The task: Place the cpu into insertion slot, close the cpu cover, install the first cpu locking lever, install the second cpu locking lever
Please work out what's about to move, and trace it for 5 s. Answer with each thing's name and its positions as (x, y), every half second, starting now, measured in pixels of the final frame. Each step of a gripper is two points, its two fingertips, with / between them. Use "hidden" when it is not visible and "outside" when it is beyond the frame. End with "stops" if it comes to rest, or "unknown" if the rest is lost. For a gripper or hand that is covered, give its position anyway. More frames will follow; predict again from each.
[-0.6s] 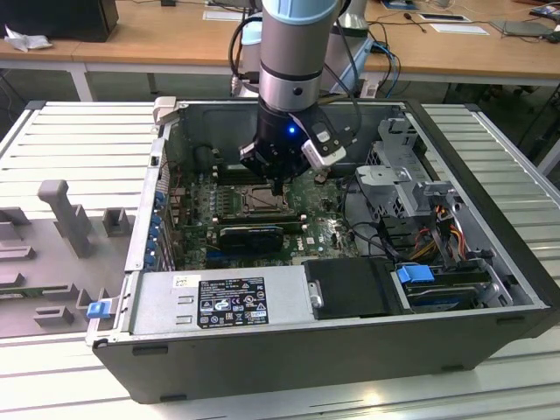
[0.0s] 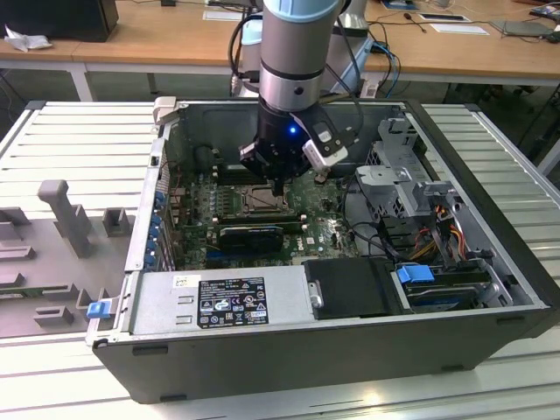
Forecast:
metal cpu locking lever: (263, 201) (263, 201) (263, 201) (263, 202) (262, 204) (262, 207) (261, 209) stops
gripper: (277, 194)/(277, 194) (277, 198)/(277, 198) (273, 202)/(273, 202) (263, 203)/(263, 203) (252, 207)/(252, 207) (251, 210)/(251, 210) (245, 211)/(245, 211) (242, 212)/(241, 212) stops

